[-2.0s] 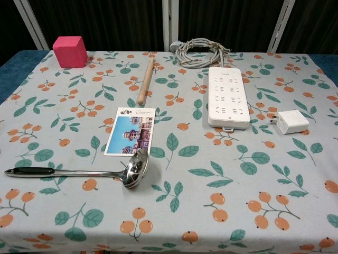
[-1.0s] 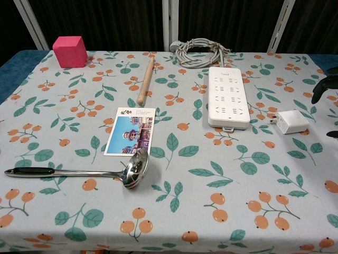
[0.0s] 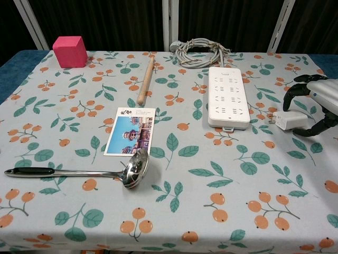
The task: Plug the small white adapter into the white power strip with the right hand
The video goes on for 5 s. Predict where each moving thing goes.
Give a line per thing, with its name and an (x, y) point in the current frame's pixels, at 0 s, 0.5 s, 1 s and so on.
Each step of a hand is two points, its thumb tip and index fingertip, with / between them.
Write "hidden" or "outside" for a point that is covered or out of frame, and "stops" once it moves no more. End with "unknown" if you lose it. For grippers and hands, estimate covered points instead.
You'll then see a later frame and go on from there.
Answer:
small white adapter: (290, 120) (289, 112) (294, 109) (294, 108) (291, 107) (290, 103) (294, 97) (290, 95) (281, 96) (274, 97) (271, 98)
right robot hand: (294, 131)/(285, 110) (290, 120)/(283, 107) (294, 115)/(286, 105) (297, 120)/(293, 102) (292, 117)/(291, 100) (289, 112)/(288, 96) (299, 104)/(291, 89) (297, 101)/(285, 88) (289, 102)/(276, 89) (282, 102)/(266, 87) (279, 104)/(266, 84)

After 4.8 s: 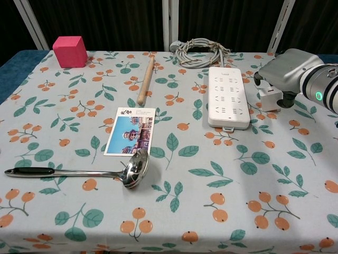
small white adapter: (271, 98) (271, 98) (271, 98) (271, 98) (270, 84) (248, 79) (226, 81) (222, 83) (221, 86) (219, 88) (219, 89)
right robot hand: (278, 103)/(258, 85) (282, 104)/(279, 84) (278, 105)/(277, 87) (274, 103)/(275, 88) (272, 87)/(273, 73) (248, 82)/(252, 68) (227, 84)/(232, 69) (222, 87)/(228, 73) (221, 89)/(226, 75) (218, 92)/(224, 77) (219, 94)/(224, 78)

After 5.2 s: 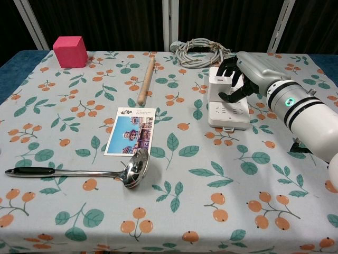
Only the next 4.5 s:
right robot hand: (219, 95)/(225, 79) (223, 97)/(228, 80) (230, 97)/(222, 74) (222, 71)/(214, 56) (204, 53)/(198, 53) (192, 59)/(187, 57) (199, 57)/(192, 55) (200, 59)/(194, 58) (211, 40)/(204, 39) (268, 41)/(258, 32)

